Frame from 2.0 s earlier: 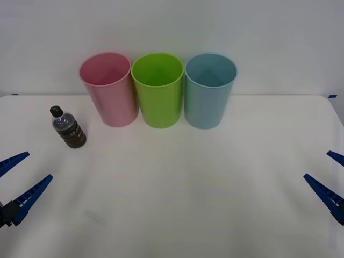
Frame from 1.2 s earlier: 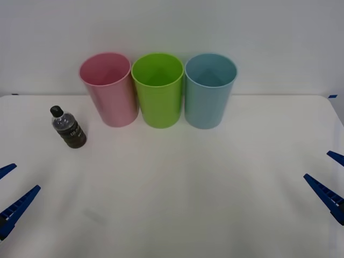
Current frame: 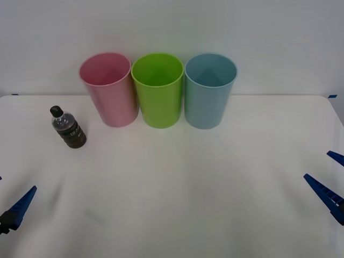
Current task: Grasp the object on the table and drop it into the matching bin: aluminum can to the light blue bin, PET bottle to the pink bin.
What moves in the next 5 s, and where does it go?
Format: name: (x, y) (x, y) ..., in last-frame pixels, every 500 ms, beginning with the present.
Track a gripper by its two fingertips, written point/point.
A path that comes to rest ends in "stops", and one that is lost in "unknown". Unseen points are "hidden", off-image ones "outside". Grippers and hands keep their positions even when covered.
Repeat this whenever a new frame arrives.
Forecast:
PET bottle with black cap: (69, 128) (69, 128) (69, 128) (69, 128) (69, 128) (69, 128) (69, 128) (69, 128) (69, 129) (65, 129) (50, 115)
robot's left gripper: (33, 189)/(1, 179) (54, 174)/(24, 167) (63, 163)/(32, 157) (74, 149)/(45, 145) (81, 136)/(52, 133) (84, 127)/(56, 125) (86, 124)/(57, 121) (84, 124)/(59, 122) (75, 123)/(69, 122) (73, 124)/(66, 123) (57, 121)/(50, 120)

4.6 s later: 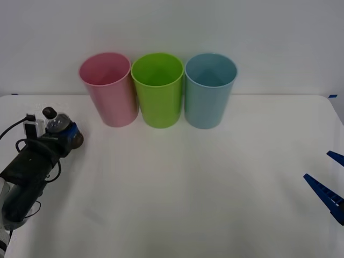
PET bottle with black cap: (64, 129) (47, 112) (29, 95) (20, 71) (40, 38) (64, 29) (87, 28) (92, 30) hidden hidden hidden
robot's left gripper: (71, 123)/(64, 122) (53, 118)/(46, 117) (36, 102)/(29, 101) (25, 58)/(18, 58) (47, 23)/(39, 23) (79, 19)/(71, 19) (96, 22)/(89, 21) (102, 23)/(85, 21) (110, 25)/(80, 21) (97, 37)/(67, 33) (67, 63)/(38, 57)

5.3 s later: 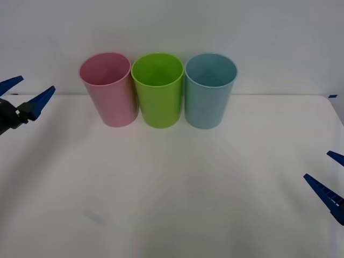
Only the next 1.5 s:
robot's left gripper: (53, 86)/(24, 77) (36, 133)/(7, 117) (20, 171)/outside (13, 185)/outside

